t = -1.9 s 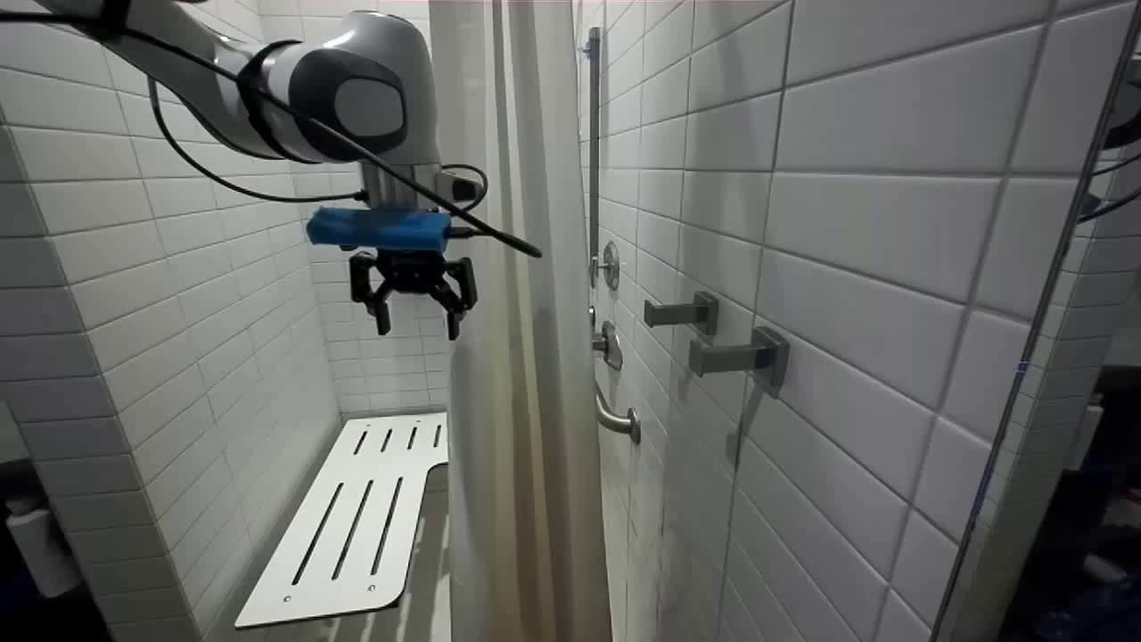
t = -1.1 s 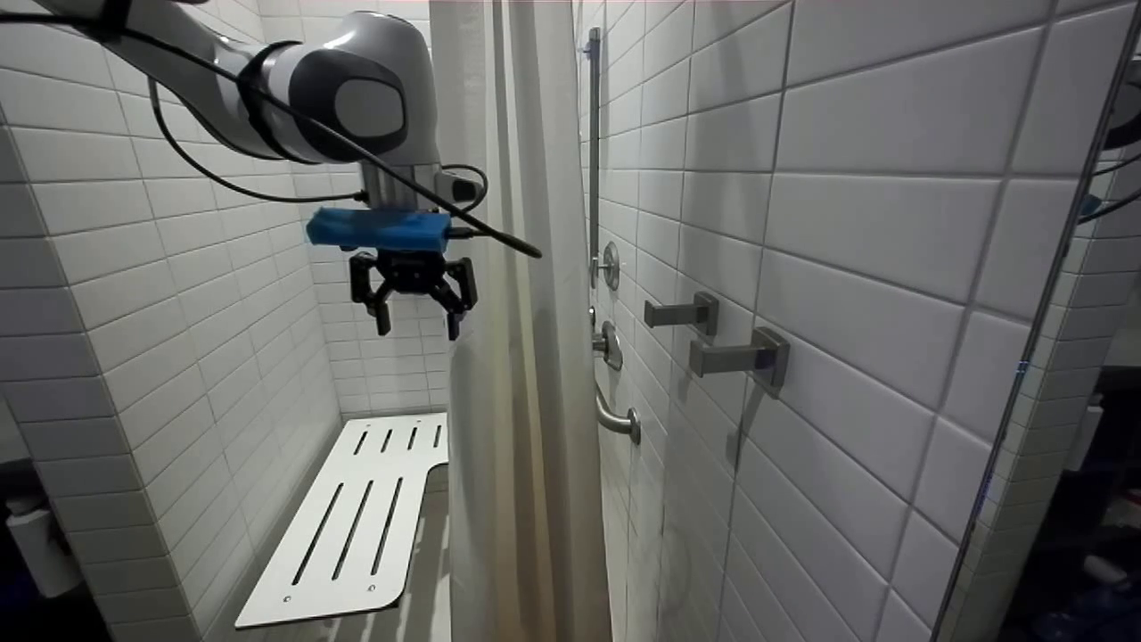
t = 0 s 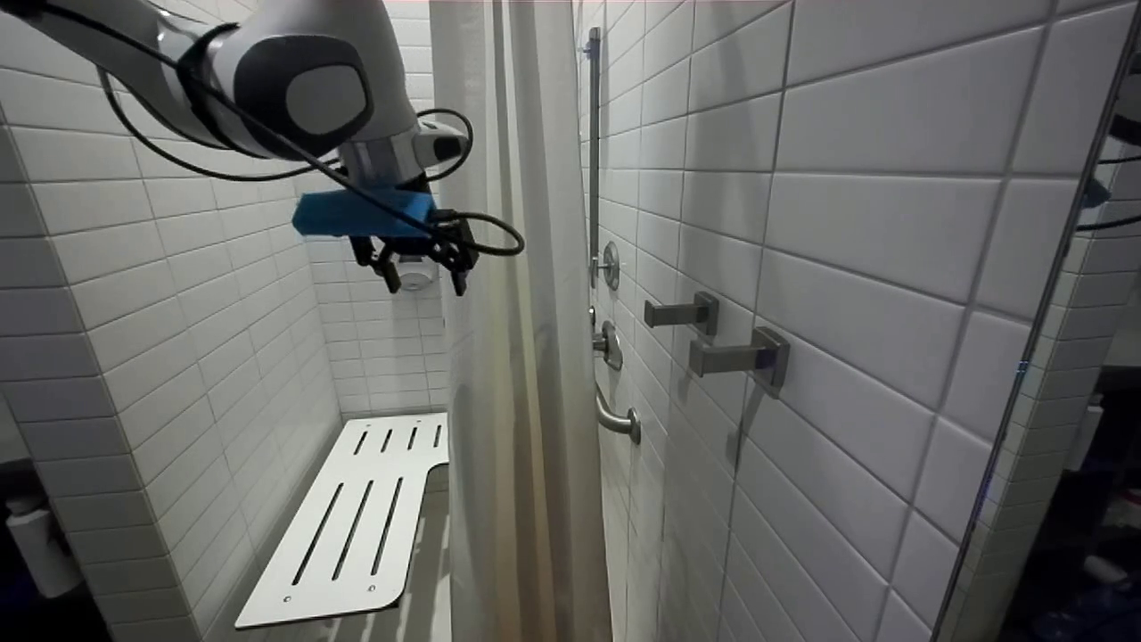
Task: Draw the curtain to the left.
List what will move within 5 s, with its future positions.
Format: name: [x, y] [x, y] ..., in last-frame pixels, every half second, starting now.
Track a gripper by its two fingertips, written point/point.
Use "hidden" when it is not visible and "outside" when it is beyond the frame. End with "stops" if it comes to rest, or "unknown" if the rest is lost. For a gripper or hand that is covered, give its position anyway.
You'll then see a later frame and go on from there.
gripper: [461, 297]/[401, 295] [446, 250]/[386, 252] [436, 159]/[377, 156] [433, 49]/[369, 34] outside [430, 46]/[368, 32] [437, 60]/[380, 53] [445, 48]/[391, 41] stops

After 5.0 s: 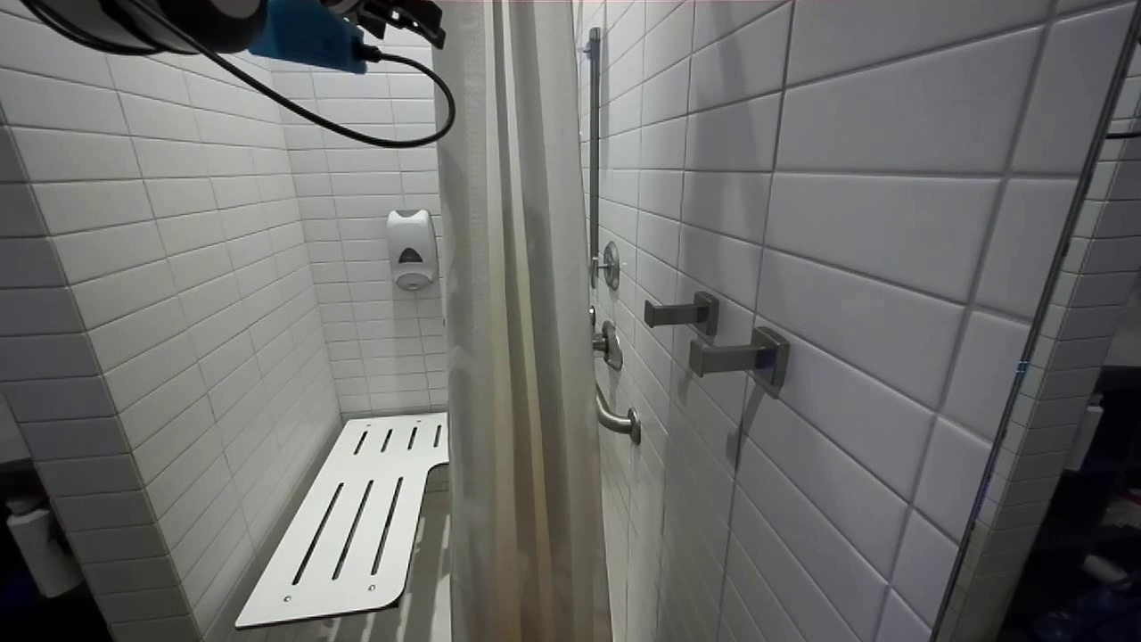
gripper: [442, 44]/[387, 36] outside [468, 5]/[416, 3] [470, 4]/[418, 2] [463, 7]/[411, 4] [434, 2]/outside [435, 1]/outside outside outside [467, 17]/[452, 15] [436, 22]/[435, 22]

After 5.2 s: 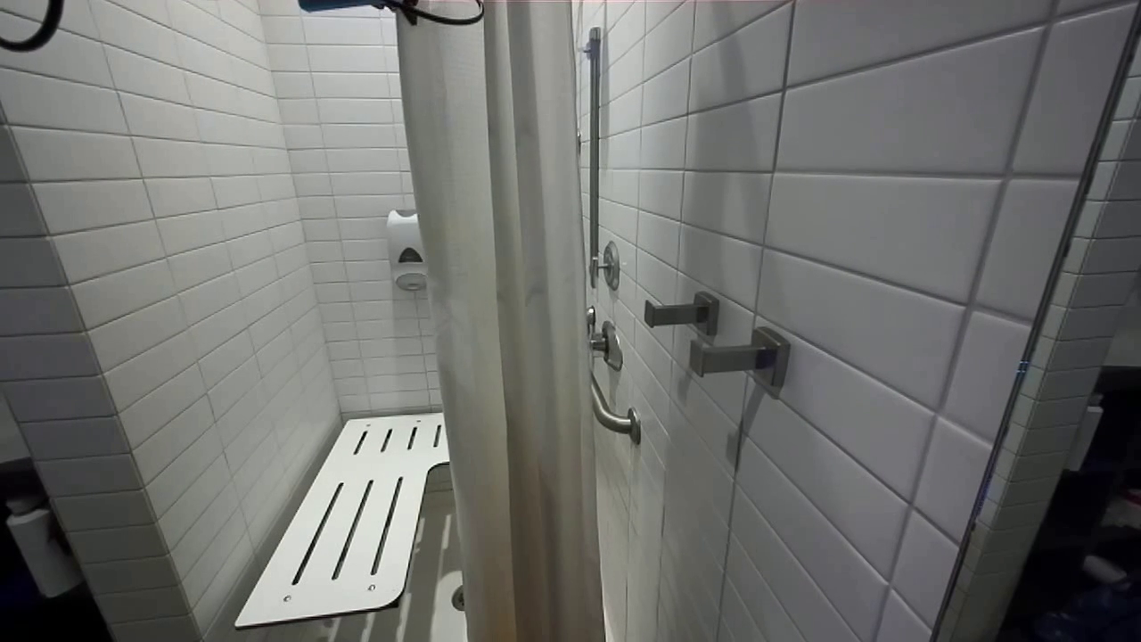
white shower curtain: [508, 312] [493, 308] [478, 306] [463, 304] [445, 302] [432, 300] [425, 300] [416, 301] [411, 301] stops
gripper: [415, 23]/[414, 23] [378, 24]/[377, 24] [344, 24]/[343, 24] [313, 25]/[312, 25] [266, 26]/[265, 26] [241, 24]/[240, 25] [224, 22]/[224, 23] [211, 19]/[211, 20] [204, 17]/[204, 18] stops

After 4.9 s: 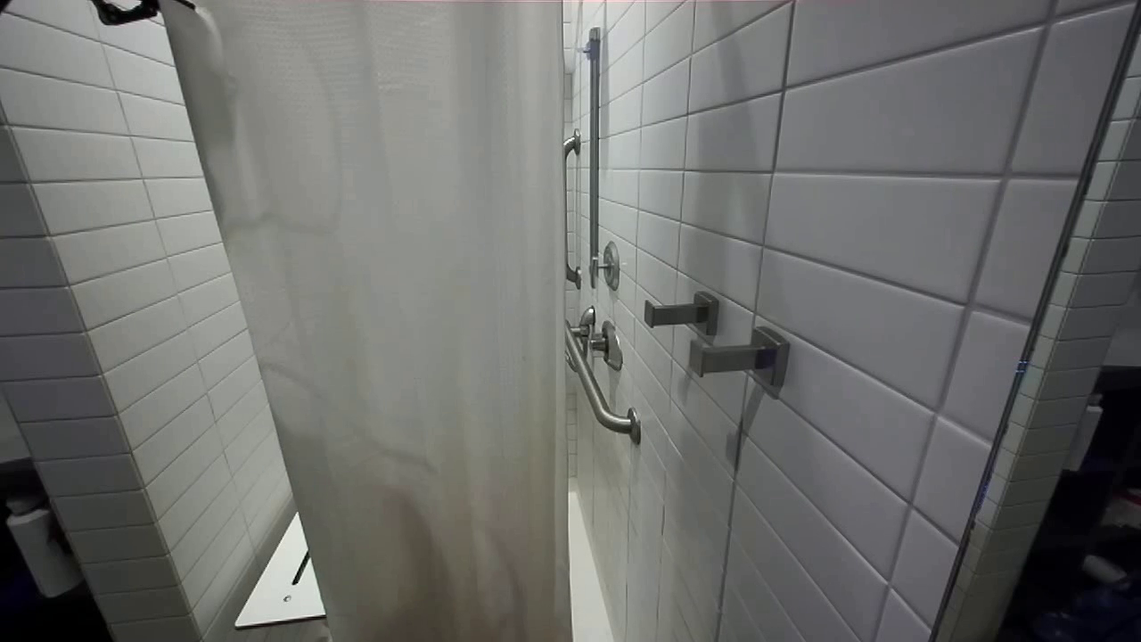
white shower curtain: [405, 301] [403, 303] [403, 303] [403, 303] [403, 303] [403, 303] [401, 303] [381, 302] [360, 301] [349, 301] [339, 301]
gripper: [197, 15]/[197, 16] [197, 15]/[197, 16] [199, 15]/[199, 17] [199, 15]/[199, 17] [199, 15]/[199, 17] [199, 15]/[199, 17] [190, 2]/[190, 3] [142, 0]/[142, 2] [113, 0]/[113, 1] outside outside/[76, 0]

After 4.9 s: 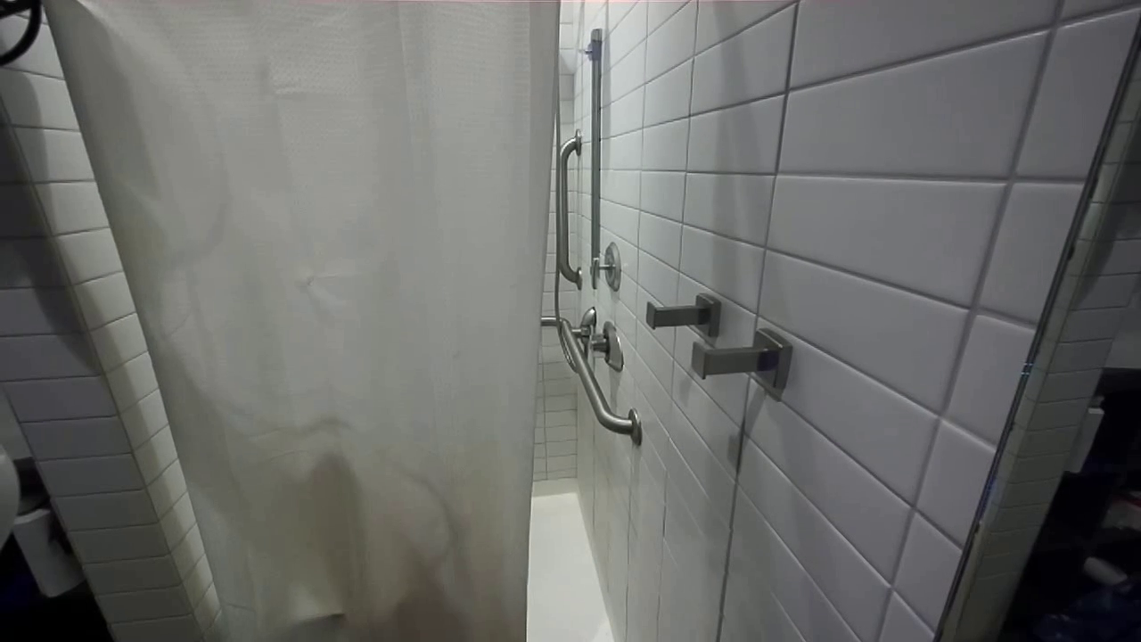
white shower curtain: [339, 301] [337, 301] [338, 301] [339, 301] [339, 300] [339, 300] [365, 303] stops
gripper: outside/[76, 0] outside/[76, 0] outside/[76, 0] outside/[82, 7] outside outside outside outside stops

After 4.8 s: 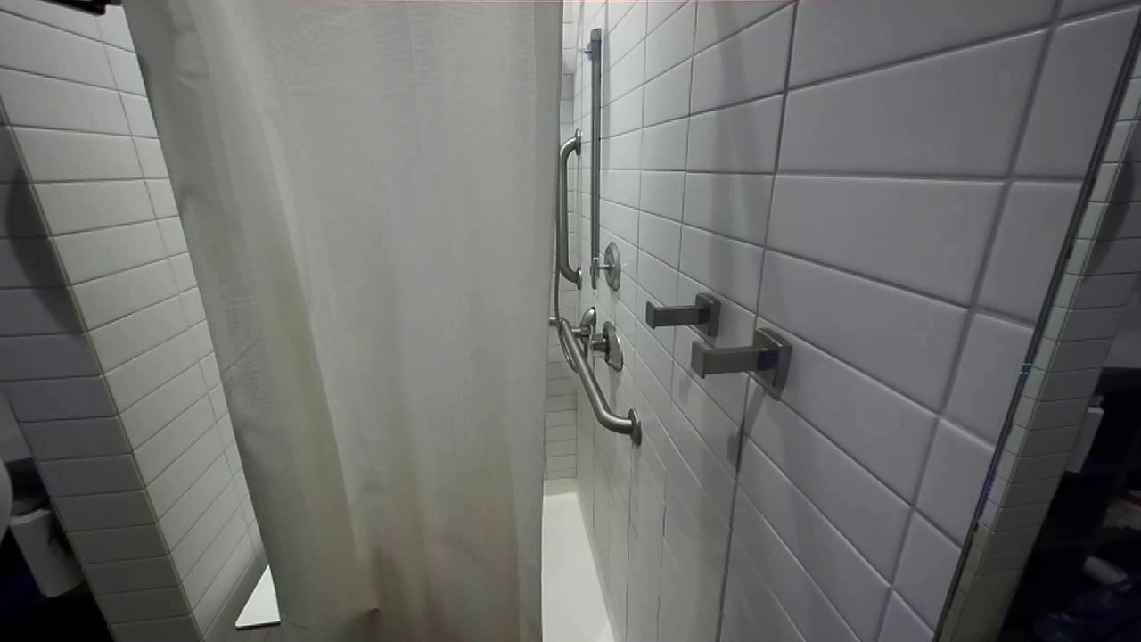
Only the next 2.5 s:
gripper: outside outside outside outside outside/[115, 49] [256, 82]/[220, 132]

